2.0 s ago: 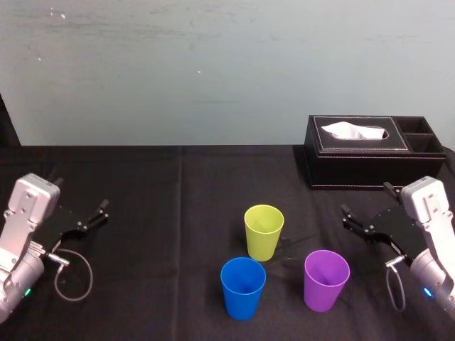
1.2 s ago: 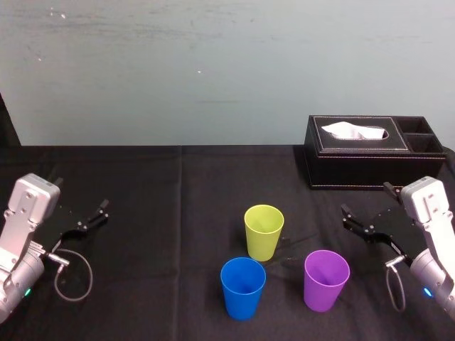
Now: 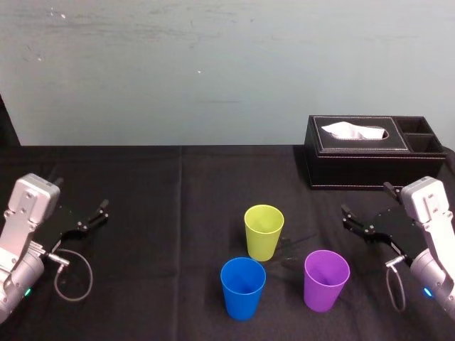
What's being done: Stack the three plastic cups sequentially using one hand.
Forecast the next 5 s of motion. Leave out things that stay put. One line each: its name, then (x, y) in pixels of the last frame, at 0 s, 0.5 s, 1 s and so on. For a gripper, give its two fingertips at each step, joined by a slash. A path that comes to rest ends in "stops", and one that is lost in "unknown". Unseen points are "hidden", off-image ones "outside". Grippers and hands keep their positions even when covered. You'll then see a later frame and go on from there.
robot's right gripper: (345, 205)/(384, 186) (346, 202)/(386, 183) (353, 193)/(395, 176) (372, 232)/(414, 216) (355, 295)/(394, 278) (316, 304)/(354, 284) (310, 299)/(348, 279) (300, 293)/(338, 272) (303, 288)/(340, 269) (299, 283)/(337, 264) (298, 282)/(335, 263)

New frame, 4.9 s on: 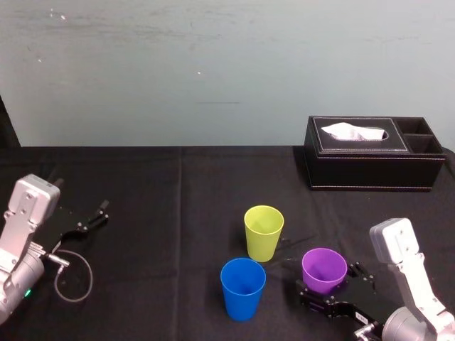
purple plastic cup: (323, 278) (323, 278) (323, 277) (325, 275) (325, 231) (294, 199) (274, 193) (269, 195) (265, 199) (265, 201) (264, 223)
robot's right gripper: (298, 282)/(336, 264) (297, 281)/(335, 263) (299, 281)/(332, 264) (302, 279)/(329, 265) (301, 233)/(328, 219) (271, 202)/(298, 188) (253, 196)/(279, 182) (249, 197)/(274, 183) (245, 203)/(270, 188) (245, 206)/(270, 191) (241, 208)/(275, 188)

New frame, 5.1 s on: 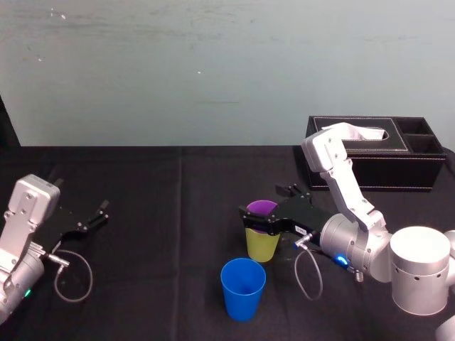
robot's right gripper: (241, 208)/(275, 188) (247, 199)/(282, 180) (260, 205)/(296, 184) (283, 264)/(318, 240) (273, 312)/(307, 286) (252, 310)/(285, 282) (240, 310)/(274, 282) (234, 307)/(267, 279) (228, 306)/(261, 278) (222, 303)/(256, 276) (219, 301)/(253, 274)

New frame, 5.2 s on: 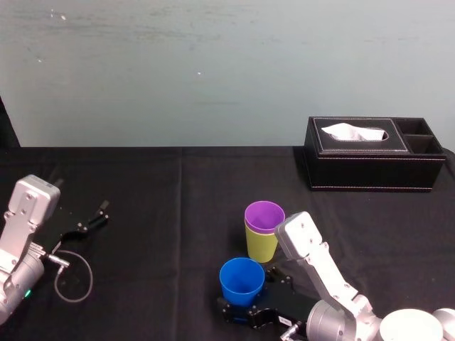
blue plastic cup: (242, 288) (241, 286) (244, 283) (246, 279) (251, 247) (254, 205) (260, 193) (267, 188) (265, 196) (264, 198) (264, 202)
robot's right gripper: (219, 300)/(253, 273) (219, 296)/(253, 269) (222, 293)/(250, 272) (223, 292)/(248, 273) (228, 258)/(253, 237) (233, 213)/(258, 194) (240, 194)/(265, 178) (247, 196)/(272, 180) (247, 204)/(271, 188) stops

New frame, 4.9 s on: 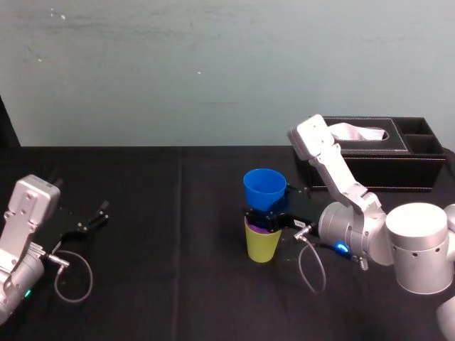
blue plastic cup: (264, 198) (264, 220) (264, 224) stops
robot's right gripper: (245, 206)/(269, 190) (242, 208)/(272, 188) (241, 209)/(274, 187) (246, 187)/(283, 165) (293, 177)/(335, 166) (309, 206)/(351, 199) stops

